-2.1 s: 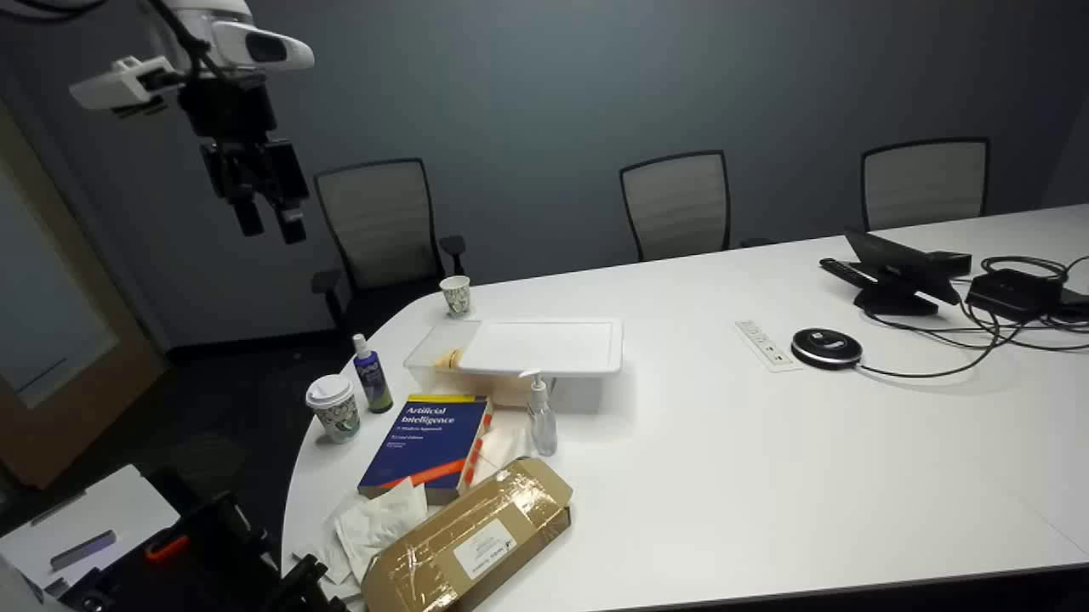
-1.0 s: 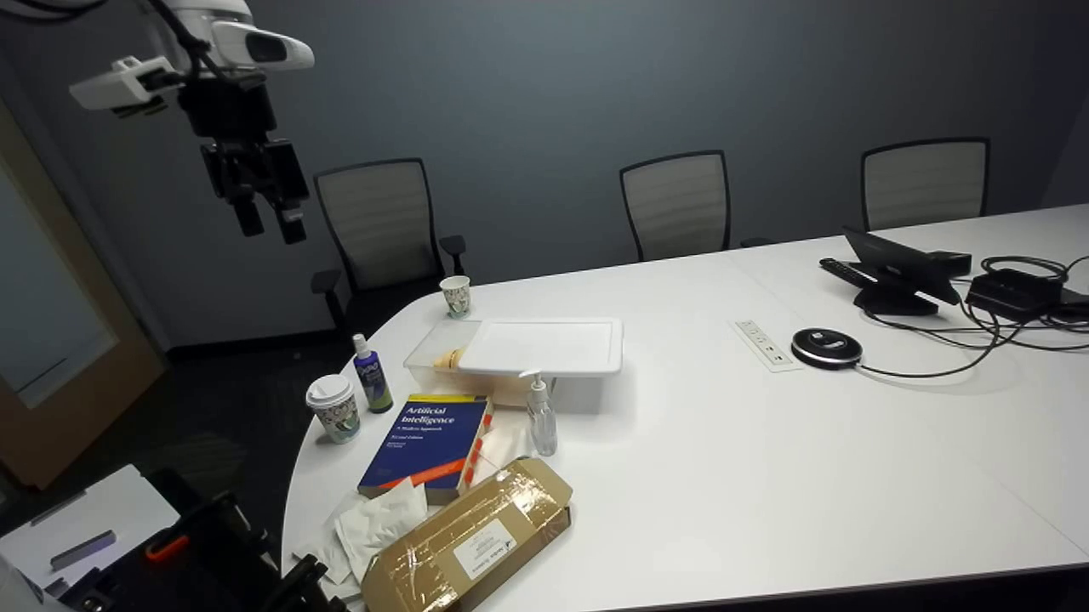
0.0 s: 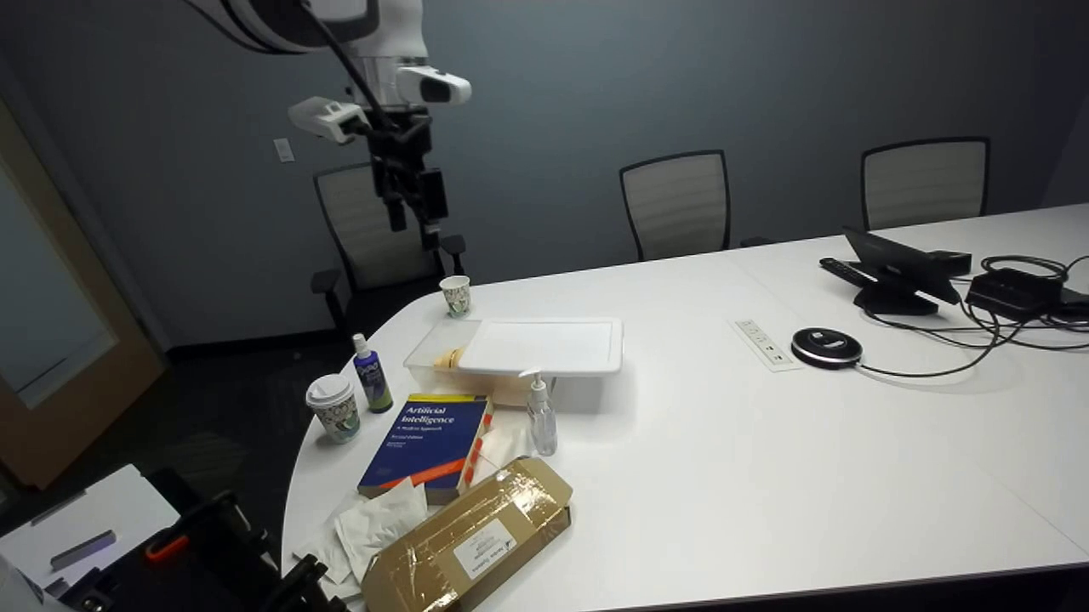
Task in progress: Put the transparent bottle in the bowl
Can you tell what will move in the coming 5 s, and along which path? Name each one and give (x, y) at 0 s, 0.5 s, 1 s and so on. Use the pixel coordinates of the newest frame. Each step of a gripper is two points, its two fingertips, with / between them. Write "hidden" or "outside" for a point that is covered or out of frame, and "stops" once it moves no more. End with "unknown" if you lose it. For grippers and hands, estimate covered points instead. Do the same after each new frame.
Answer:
gripper: (433, 248)/(402, 231) (522, 297)/(494, 277) (543, 343)/(522, 319) (542, 376)/(525, 349) (541, 389)/(525, 361) (545, 389)/(534, 368) (545, 382)/(542, 377) (541, 379)/(540, 378) (550, 377)/(540, 361) (546, 385)/(531, 358) (540, 391)/(527, 367)

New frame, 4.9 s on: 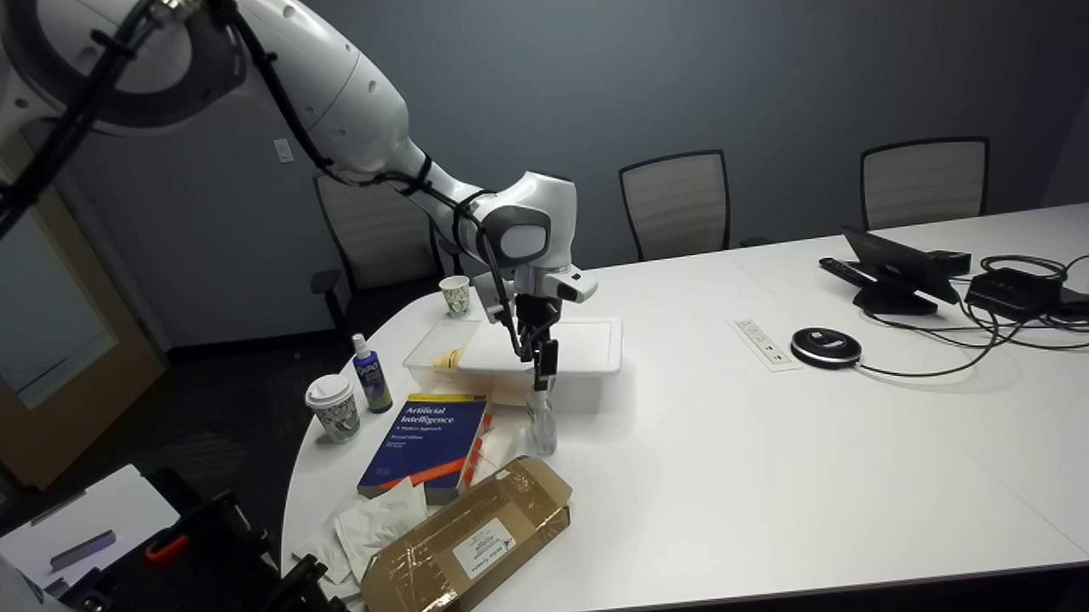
transparent pump bottle: (541, 417) (541, 417) (540, 415) (532, 368) (480, 325) (429, 318) (407, 323) (409, 328) (420, 332) (428, 344) (434, 362)
gripper: (541, 389)/(527, 363) (535, 389)/(529, 377) (533, 384)/(529, 378) (524, 337)/(521, 332) (470, 278)/(467, 275) (411, 279)/(406, 277) (398, 288)/(391, 287) (402, 296)/(394, 295) (415, 301)/(407, 300) (425, 315)/(417, 314) (432, 337)/(424, 336)

